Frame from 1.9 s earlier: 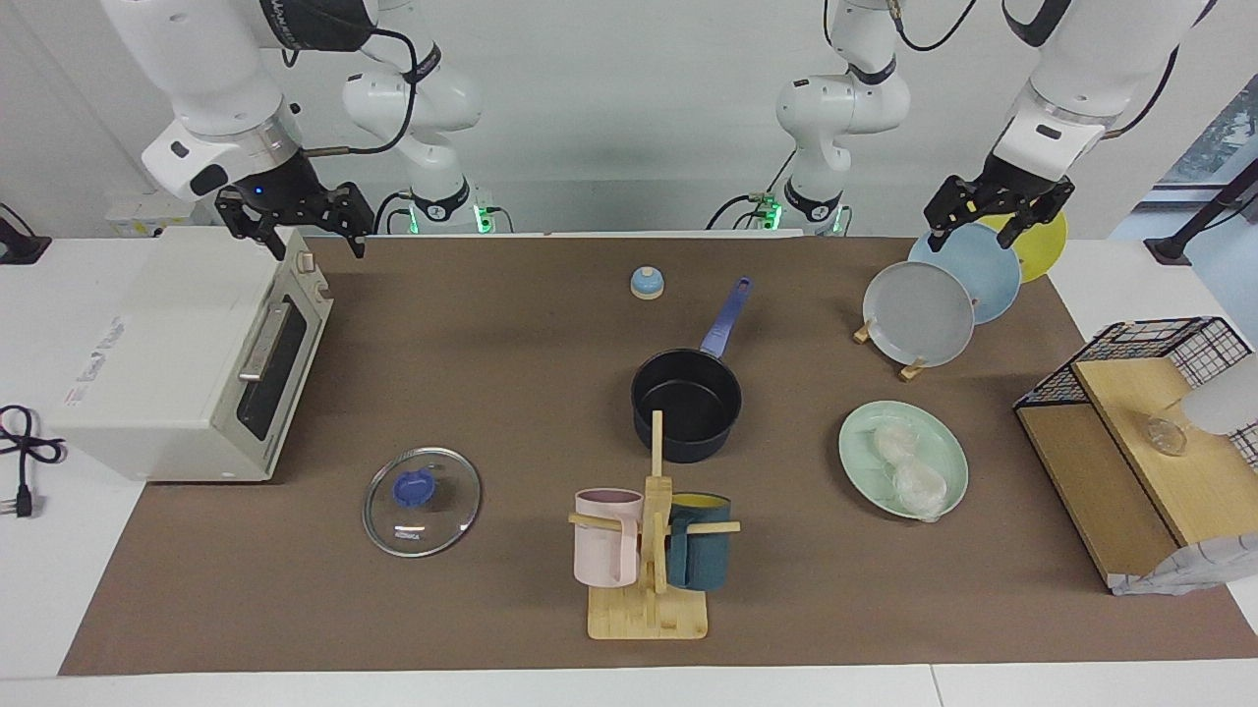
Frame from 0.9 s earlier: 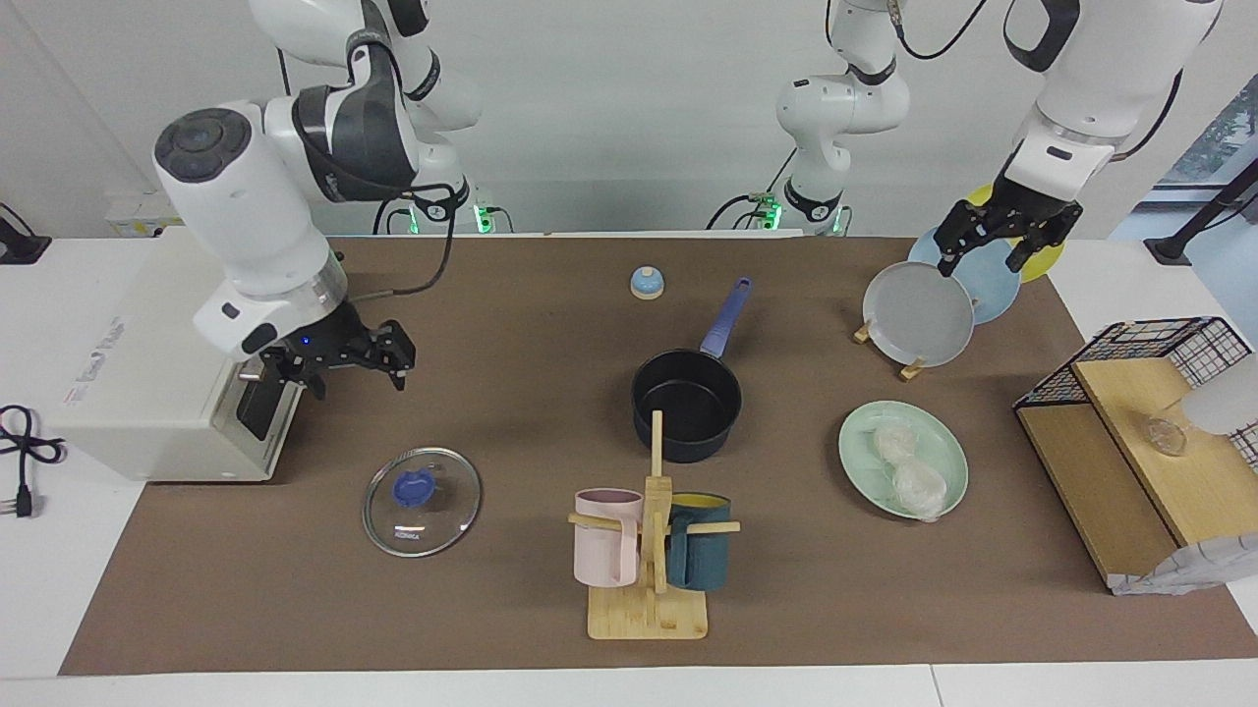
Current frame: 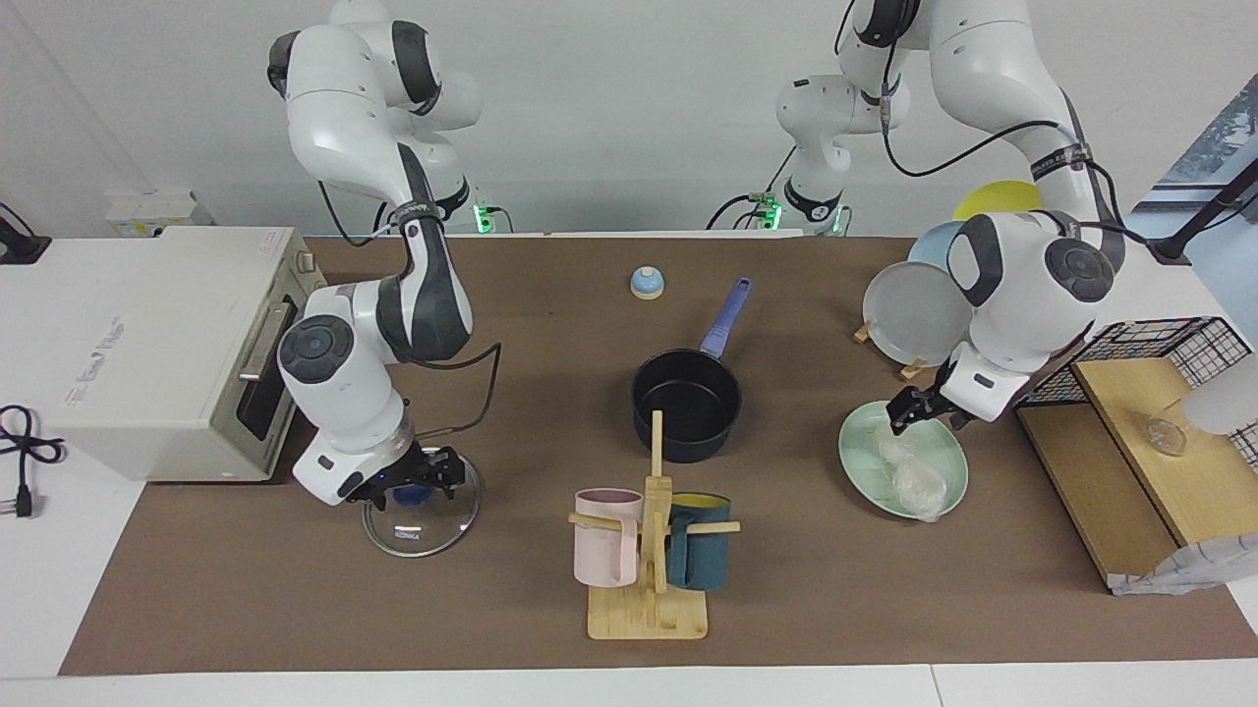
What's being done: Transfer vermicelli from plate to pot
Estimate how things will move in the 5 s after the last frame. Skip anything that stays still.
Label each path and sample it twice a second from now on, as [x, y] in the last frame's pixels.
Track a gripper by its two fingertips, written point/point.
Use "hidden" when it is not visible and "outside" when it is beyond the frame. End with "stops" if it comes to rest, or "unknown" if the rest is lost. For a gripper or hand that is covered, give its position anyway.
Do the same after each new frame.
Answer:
glass lid with blue knob: [421, 501] [421, 501] [421, 501] [421, 501] [419, 499] [452, 460] [548, 405] [533, 400] [519, 399] stops
white vermicelli bundle: [910, 467] [910, 467] [910, 467] [910, 467] [915, 472] [932, 456] [936, 401] [804, 382] [710, 377] [700, 396] [691, 408]
robot's left gripper: [901, 433]/[955, 427] [889, 457]/[945, 455] [884, 469]/[939, 468] [882, 469]/[933, 468] [898, 472]/[915, 471] [915, 454]/[933, 454] [914, 384]/[931, 383] [778, 347]/[794, 344] [685, 365]/[700, 362] [680, 389]/[695, 385] [671, 409]/[685, 406]
robot's right gripper: [385, 505]/[447, 495] [389, 498]/[449, 489] [387, 496]/[442, 487] [384, 496]/[437, 488] [390, 496]/[433, 488] [418, 457]/[463, 446] [528, 393]/[571, 386] [503, 393]/[548, 388] [490, 387]/[535, 383] stops

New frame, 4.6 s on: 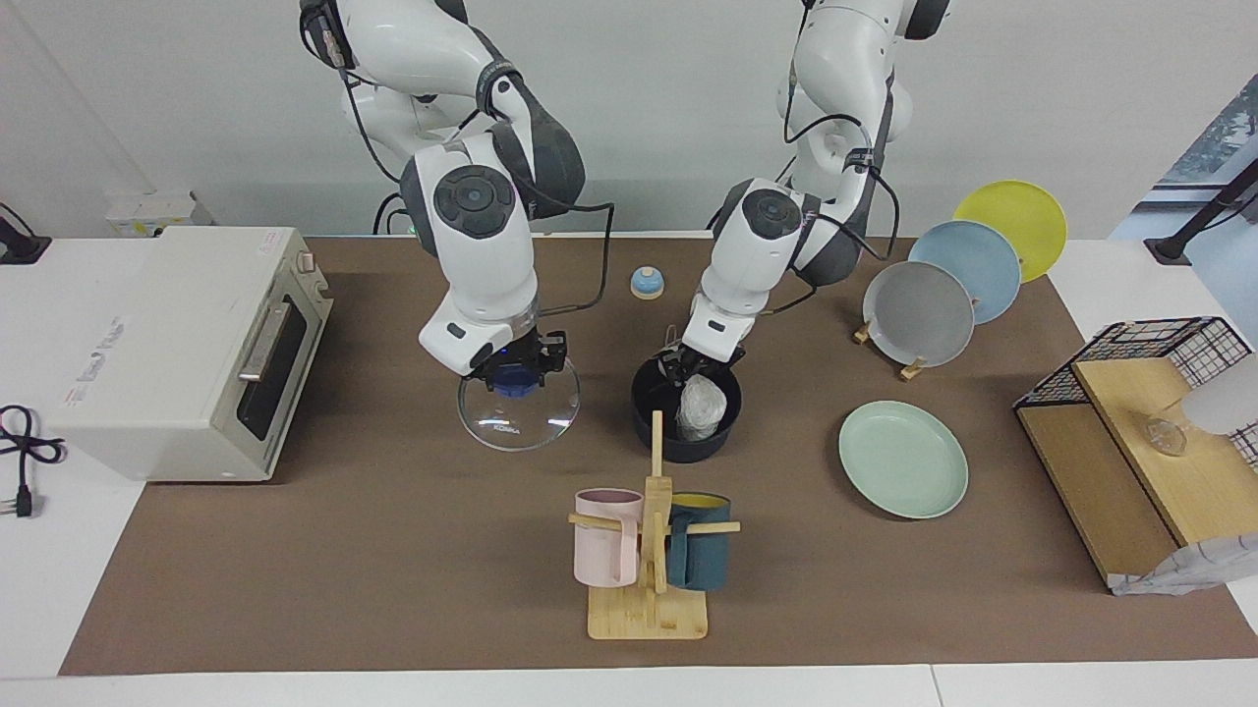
glass lid with blue knob: [519, 399] [523, 397] [524, 396] [537, 392] [588, 381] [674, 374] [688, 382] [689, 390] stops
robot's left gripper: [678, 396]/[693, 393] [670, 412]/[684, 409] [681, 420]/[701, 416] [712, 368]/[767, 355] [856, 298]/[917, 292] [906, 288]/[967, 286] [916, 265]/[980, 262] stops
robot's right gripper: [493, 386]/[537, 382] [497, 384]/[542, 380] [497, 384]/[542, 380] [504, 382]/[548, 377] [560, 359]/[605, 355] [663, 364]/[704, 362] [679, 366]/[718, 364] [665, 381]/[706, 379] stops

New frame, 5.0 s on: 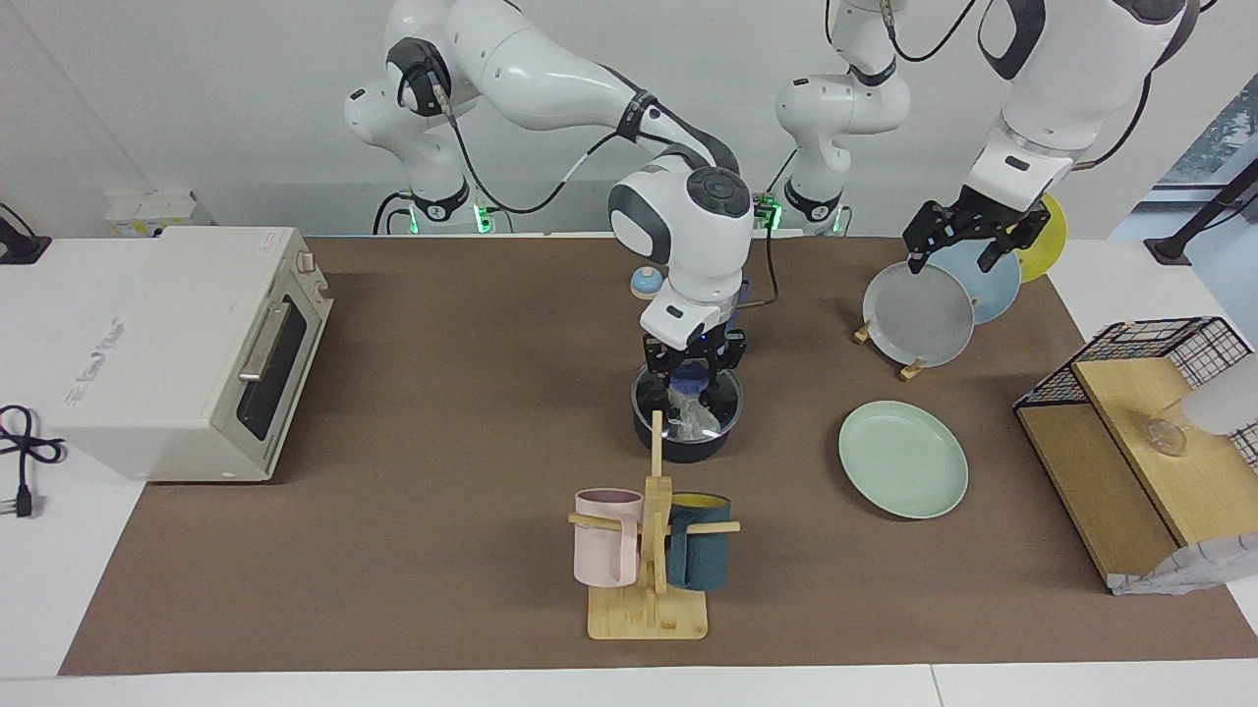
robot's right gripper: [668, 385]/[708, 383] [666, 384]/[706, 382] [666, 383]/[706, 381] [666, 383]/[706, 381] [650, 371]/[708, 370] [573, 330]/[639, 336] [442, 293]/[513, 301] [303, 245]/[377, 251] [268, 237]/[339, 244] [258, 241]/[329, 245] [261, 248]/[332, 252]

